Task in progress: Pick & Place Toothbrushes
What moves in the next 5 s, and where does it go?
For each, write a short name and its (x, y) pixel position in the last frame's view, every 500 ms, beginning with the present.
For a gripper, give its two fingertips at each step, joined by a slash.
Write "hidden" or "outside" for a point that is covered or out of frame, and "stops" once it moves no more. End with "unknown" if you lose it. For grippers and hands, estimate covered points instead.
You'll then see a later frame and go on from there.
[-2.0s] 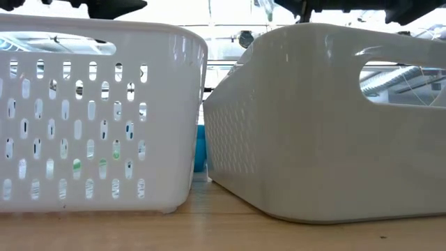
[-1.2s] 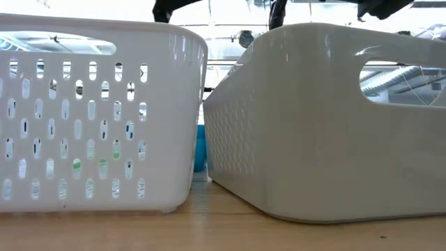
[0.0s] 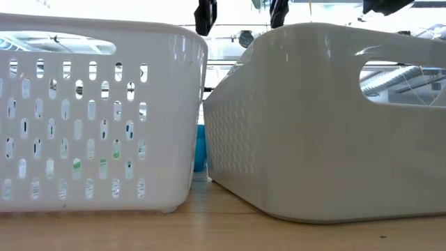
green toothbrush in clear wrapper: (256, 0) (244, 1) (185, 1) (127, 1) hidden hidden (105, 10) (52, 91) (56, 115) (59, 137) (62, 159)
left gripper: outside outside outside (166, 13)/(170, 2) outside outside (136, 22)/(145, 17) (105, 98)/(118, 108) (87, 115)/(105, 119) (70, 98)/(100, 101) (52, 80)/(96, 83)

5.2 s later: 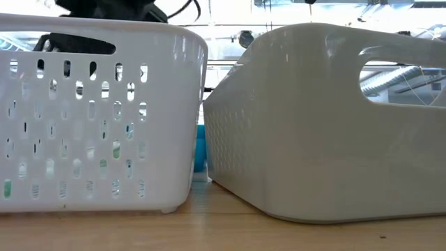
left gripper: (45, 73)/(94, 75) (82, 55)/(127, 37) (51, 74)/(72, 71) (36, 86)/(64, 84) (31, 101)/(59, 100) (26, 116)/(54, 116) (24, 126)/(51, 126) (24, 134)/(50, 134) (24, 141)/(48, 141) (24, 146)/(46, 146) (24, 151)/(44, 151)

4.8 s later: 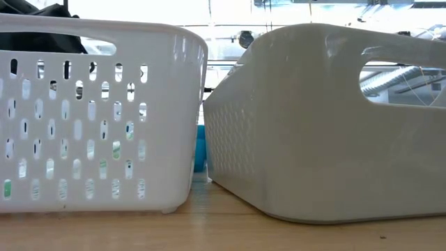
left gripper: (24, 150)/(45, 150) (24, 152)/(43, 152) (26, 153)/(40, 153) (29, 153)/(36, 153) (30, 146)/(37, 146) (31, 130)/(38, 130) (54, 89)/(59, 89) (93, 50)/(94, 48) (132, 11)/(130, 8) outside outside

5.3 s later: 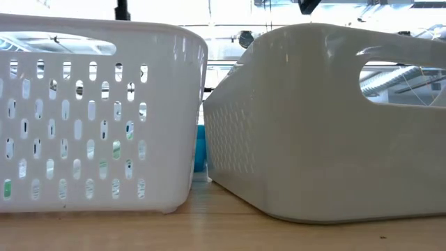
gray toothbrush in clear wrapper: hidden hidden hidden hidden hidden (258, 0) (269, 2) hidden hidden hidden (279, 25)
left gripper: outside outside outside outside outside outside (210, 36)/(227, 3) (182, 33)/(197, 7) (163, 29)/(174, 6) (147, 32)/(156, 5) (122, 40)/(129, 7)
right gripper: outside outside outside outside outside outside (277, 1)/(280, 0) outside outside outside (245, 28)/(247, 20)

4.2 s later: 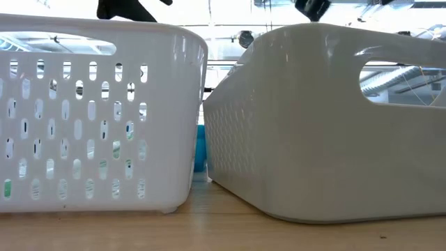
gray toothbrush in clear wrapper: hidden hidden (279, 25) (319, 60) hidden hidden hidden hidden hidden hidden hidden
left gripper: (162, 27)/(171, 3) (137, 35)/(145, 6) (111, 43)/(118, 8) (105, 41)/(112, 4) (100, 40)/(104, 2) (96, 40)/(95, 1) (93, 39)/(86, 0) (92, 39)/(84, 0) (88, 38)/(79, 0) stops
right gripper: outside outside (245, 28)/(247, 20) (262, 58)/(265, 49) (274, 82)/(279, 75) (284, 104)/(292, 98) (294, 125)/(304, 121) (287, 129)/(319, 125) (280, 89)/(318, 86) (310, 72)/(348, 72) (325, 78)/(361, 78)

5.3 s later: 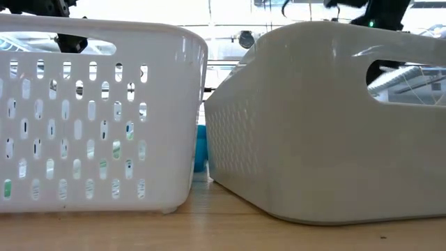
right gripper: (331, 91)/(366, 91) (331, 115)/(362, 115) (327, 134)/(354, 134) (324, 149)/(346, 149) (326, 152)/(339, 152) (327, 149)/(332, 149) (324, 127)/(329, 127) (321, 105)/(326, 105) (308, 59)/(313, 58) (296, 28)/(301, 25) outside

